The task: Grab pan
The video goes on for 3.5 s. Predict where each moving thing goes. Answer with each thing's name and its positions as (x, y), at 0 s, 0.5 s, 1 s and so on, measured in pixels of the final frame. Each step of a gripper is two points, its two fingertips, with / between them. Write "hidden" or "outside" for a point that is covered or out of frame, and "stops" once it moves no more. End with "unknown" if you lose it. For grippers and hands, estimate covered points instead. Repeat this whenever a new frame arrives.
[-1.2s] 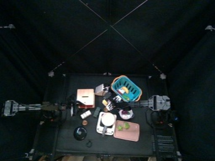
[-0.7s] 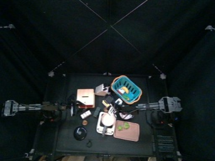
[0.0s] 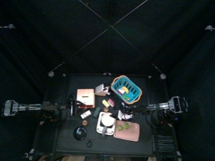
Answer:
left gripper: (85, 105)/(80, 110) (88, 106)/(83, 112) (91, 107)/(87, 115) (94, 108)/(90, 117) (93, 109)/(90, 118) (93, 109)/(89, 118) (92, 109)/(87, 118) (92, 109)/(86, 118)
right gripper: (112, 116)/(114, 108) (114, 115)/(115, 106) (116, 114)/(117, 105) (118, 114)/(118, 104) (113, 116)/(116, 107) (112, 117)/(119, 108) (112, 119)/(121, 108) (112, 120)/(121, 109)

